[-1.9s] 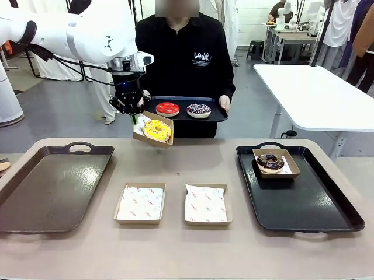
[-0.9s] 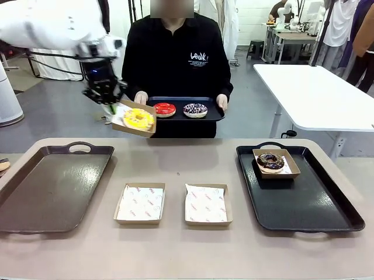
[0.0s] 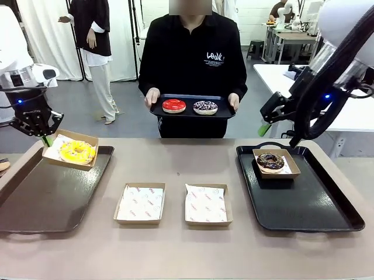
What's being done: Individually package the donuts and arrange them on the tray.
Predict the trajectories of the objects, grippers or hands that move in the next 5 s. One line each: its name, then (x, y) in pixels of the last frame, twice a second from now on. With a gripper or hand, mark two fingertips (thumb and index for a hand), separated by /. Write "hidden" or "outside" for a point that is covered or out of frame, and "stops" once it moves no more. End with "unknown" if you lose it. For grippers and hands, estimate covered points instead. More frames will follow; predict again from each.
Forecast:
yellow frosted donut: (77, 153) (73, 155) (73, 155) (73, 155) (70, 158) (71, 162) (72, 162) (72, 162) (74, 161) (76, 160) (77, 159)
paper-lined cardboard box: (71, 150) (67, 152) (67, 152) (67, 152) (64, 155) (66, 158) (67, 159) (67, 159) (69, 159) (71, 158) (72, 157)
robot's left gripper: (50, 145)/(50, 145) (46, 146)/(46, 146) (46, 146)/(46, 146) (46, 146)/(45, 146) (44, 149)/(44, 149) (46, 153)/(46, 153) (47, 153)/(47, 153) (47, 153)/(47, 153) (50, 154)/(49, 154) (53, 152)/(52, 153) (55, 153)/(54, 153)
robot's right gripper: (292, 146)/(263, 135) (287, 148)/(258, 137) (287, 147)/(257, 136) (286, 149)/(256, 139) (272, 166)/(240, 166) (263, 181)/(231, 180) (253, 188)/(222, 186) (253, 187)/(223, 185) (250, 194)/(219, 193) (243, 205)/(213, 203) (244, 208)/(214, 206)

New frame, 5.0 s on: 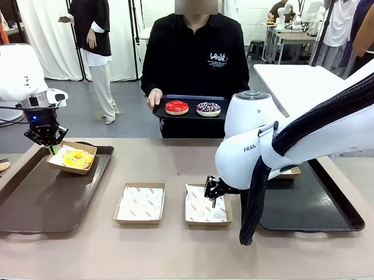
paper-lined cardboard box: (208, 205) (208, 205) (208, 205) (207, 205) (207, 204) (207, 186) (208, 146) (206, 125) stops
dark donut with white drizzle: (209, 109) (209, 109) (207, 108) (207, 108) (207, 108) (207, 108) (206, 108) (204, 107) (204, 108) (202, 113) (201, 118)
hand on the left: (157, 104)/(153, 109) (157, 104)/(153, 109) (157, 103)/(152, 108) (157, 103)/(152, 108) (157, 103)/(152, 108) (155, 102)/(150, 110) (161, 97)/(155, 108) (197, 88)/(194, 95) (205, 103)/(208, 110) (205, 107)/(209, 116) (206, 110)/(209, 121)
robot's left gripper: (55, 153)/(54, 153) (54, 152)/(53, 152) (64, 151)/(43, 151) (66, 150)/(40, 150) (66, 150)/(40, 150) (64, 142)/(39, 147) (9, 119)/outside outside outside stops
robot's right gripper: (244, 208)/(214, 206) (242, 207)/(213, 204) (228, 207)/(224, 207) (231, 209)/(222, 208) (227, 208)/(227, 208) (227, 196)/(227, 196) (234, 142)/(233, 142) (228, 122)/(228, 122) (223, 124)/(222, 124) stops

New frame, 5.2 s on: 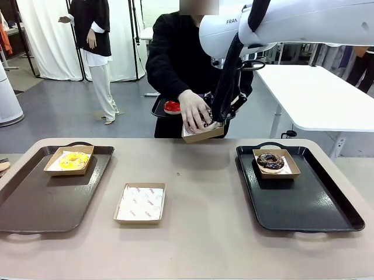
paper-lined cardboard box: (203, 126) (203, 126) (203, 127) (206, 124) (238, 142) (270, 160) (294, 174) (291, 176) stops
dark donut with white drizzle: (200, 120) (201, 124) (202, 124) (204, 121) (234, 140) (265, 159) (289, 174) (285, 176) stops
red glazed donut: (174, 107) (182, 108) (185, 110) (168, 109) (168, 109) (169, 109) (170, 108) (173, 108) (173, 108) stops
small black serving tray: (195, 106) (200, 107) (203, 108) (187, 109) stops
hand on the left: (206, 111)/(209, 123) (203, 101)/(200, 112) (164, 96)/(154, 109) (149, 104)/(144, 108) (149, 104)/(144, 108) (149, 103)/(144, 108) (149, 103)/(145, 108) (153, 103)/(149, 107) (153, 103)/(148, 107) stops
hand on the right: (235, 104)/(238, 109) (241, 106)/(243, 111) (243, 107)/(244, 113) (227, 106)/(230, 110) (226, 105)/(230, 110) (226, 105)/(230, 110) (226, 105)/(230, 110) stops
robot's left gripper: outside outside outside outside outside (51, 109)/(32, 128) (90, 150)/(64, 158) (103, 171)/(76, 176) (114, 186)/(87, 187) (125, 184)/(98, 185) (131, 183)/(104, 185)
robot's right gripper: (223, 123)/(223, 123) (223, 124)/(223, 124) (223, 124)/(223, 124) (225, 120)/(225, 120) (274, 123)/(273, 123) (315, 164)/(314, 164) (316, 177)/(316, 177) (310, 179)/(310, 179) stops

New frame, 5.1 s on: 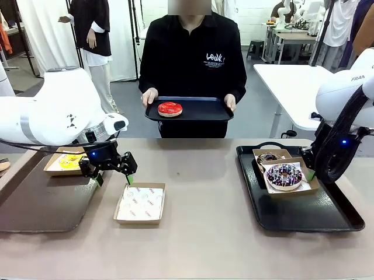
paper-lined cardboard box: (290, 177) (290, 177) (283, 185) (284, 191) (284, 191) (285, 194) (285, 198) (285, 201) stops
paper-lined cardboard box: (140, 204) (140, 204) (140, 204) (140, 204) (140, 204) (140, 204) (140, 204) (140, 204) (140, 203) (139, 203) (144, 191)
dark donut with white drizzle: (284, 177) (284, 177) (279, 184) (279, 190) (280, 190) (280, 193) (280, 197) (279, 200) stops
hand on the left: (150, 103)/(146, 108) (152, 103)/(147, 108) (153, 103)/(148, 108) (152, 103)/(148, 108) (153, 103)/(149, 108) (154, 102)/(150, 108) (156, 102)/(151, 108) (157, 102)/(151, 107) (157, 102)/(151, 107) (157, 102)/(151, 107) (161, 100)/(155, 105)
robot's left gripper: (131, 183)/(104, 185) (131, 183)/(104, 185) (128, 184)/(100, 187) (135, 192)/(105, 195) (134, 196)/(104, 197) (133, 199)/(104, 200) (134, 201)/(104, 202) (131, 202)/(109, 203) (125, 203)/(117, 203) (121, 203)/(121, 203) (125, 187)/(125, 187)
robot's right gripper: (311, 179)/(311, 179) (311, 179)/(311, 179) (306, 185)/(305, 185) (307, 191)/(307, 191) (308, 191)/(308, 191) (305, 196)/(305, 196) (305, 201)/(304, 201) (309, 201)/(300, 200) (318, 201)/(293, 197) (321, 200)/(290, 195) (330, 185)/(304, 172)

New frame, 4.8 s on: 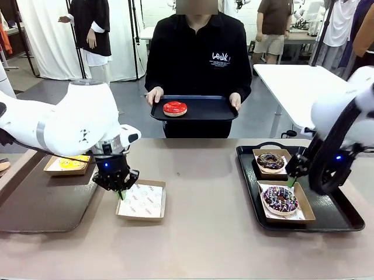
paper-lined cardboard box: (141, 201) (148, 177) (153, 156) (154, 146) (155, 143) (155, 143) (155, 144) (155, 145) (139, 148) (90, 157) (50, 174)
red glazed donut: (175, 108) (173, 109) (173, 109) (174, 104) (172, 102) (162, 130) (159, 143) (160, 145) (144, 148) (98, 157) (60, 173)
small black serving tray: (195, 108) (193, 108) (192, 108) (192, 108) (193, 108) (197, 109) (196, 111) (190, 112) (184, 112) (186, 111) (200, 107)
hand on the left: (157, 102)/(151, 107) (167, 98)/(159, 102) (178, 97)/(170, 102) (184, 101)/(180, 107) (183, 99)/(176, 103) (178, 127)/(171, 134) (166, 123)/(160, 130) (153, 106)/(149, 111) (144, 107)/(141, 111) (146, 107)/(143, 112) (161, 105)/(160, 112)
hand on the right: (234, 106)/(238, 111) (232, 106)/(236, 111) (231, 106)/(235, 111) (231, 106)/(236, 111) (232, 106)/(236, 111) (235, 106)/(239, 111) (234, 107)/(238, 112) (228, 109)/(232, 113) (222, 109)/(226, 114) (224, 106)/(228, 111) (230, 99)/(237, 103)
robot's left gripper: (123, 198)/(123, 198) (128, 168)/(128, 168) (136, 151)/(135, 151) (137, 142)/(136, 142) (138, 138)/(138, 138) (138, 138)/(138, 138) (138, 138)/(138, 138) (138, 138)/(138, 138) (128, 140)/(128, 140) (73, 145)/(73, 145) (24, 166)/(23, 166)
robot's right gripper: (320, 194)/(290, 187) (369, 175)/(353, 152) outside outside stops

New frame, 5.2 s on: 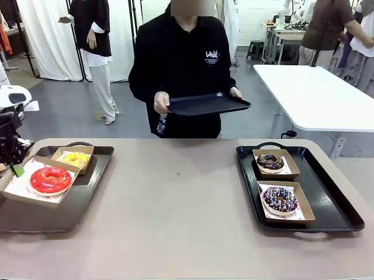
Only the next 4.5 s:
paper-lined cardboard box: (40, 181) (37, 187) (43, 189) (49, 191) (48, 196) stops
red glazed donut: (50, 181) (49, 187) (53, 189) (58, 191) (57, 195) stops
small black serving tray: (207, 105) (238, 94) (257, 91) (277, 87) (302, 89) (315, 99) (320, 104) stops
hand on the left: (168, 105)/(170, 113) (208, 96)/(210, 104) (243, 97)/(242, 102) (278, 97)/(274, 101) (310, 101)/(304, 104) (323, 110)/(320, 116) (330, 115)/(334, 121) (329, 116)/(332, 121) (327, 116)/(330, 121) (327, 117)/(328, 121)
hand on the right: (234, 96)/(241, 99) (249, 82)/(261, 83) (257, 79)/(266, 77) (265, 76)/(271, 72) (275, 78)/(280, 78) (290, 87)/(295, 85) (295, 92)/(302, 90) stops
robot's left gripper: (20, 174)/(20, 174) (19, 180)/(18, 180) (19, 180)/(19, 180) (29, 185)/(29, 185) (40, 189)/(18, 191) (41, 180)/(12, 181) (39, 180)/(10, 181) (34, 157)/(10, 166) outside outside

